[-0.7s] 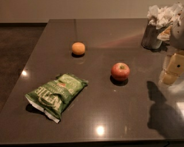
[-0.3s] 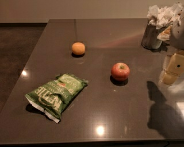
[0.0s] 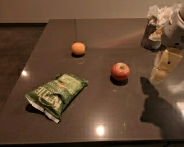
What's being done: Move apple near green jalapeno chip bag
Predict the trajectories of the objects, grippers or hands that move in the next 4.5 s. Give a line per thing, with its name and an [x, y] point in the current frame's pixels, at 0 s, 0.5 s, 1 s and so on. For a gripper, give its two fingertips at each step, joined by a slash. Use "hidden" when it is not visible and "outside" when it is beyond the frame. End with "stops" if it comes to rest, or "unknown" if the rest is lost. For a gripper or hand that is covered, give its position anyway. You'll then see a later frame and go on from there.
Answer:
red apple: [120, 72] [120, 72] [120, 72] [120, 72] [120, 72] [119, 71] [112, 73] [102, 76] [95, 81] [91, 85]
robot gripper: [154, 82]/[149, 38] [138, 80]/[135, 42] [129, 83]/[126, 47] [124, 87]/[119, 53] [119, 88]/[115, 58] [117, 83]/[113, 62] [110, 83]/[106, 65] [101, 87]/[96, 67] [94, 92]/[88, 72] [90, 96]/[84, 76]

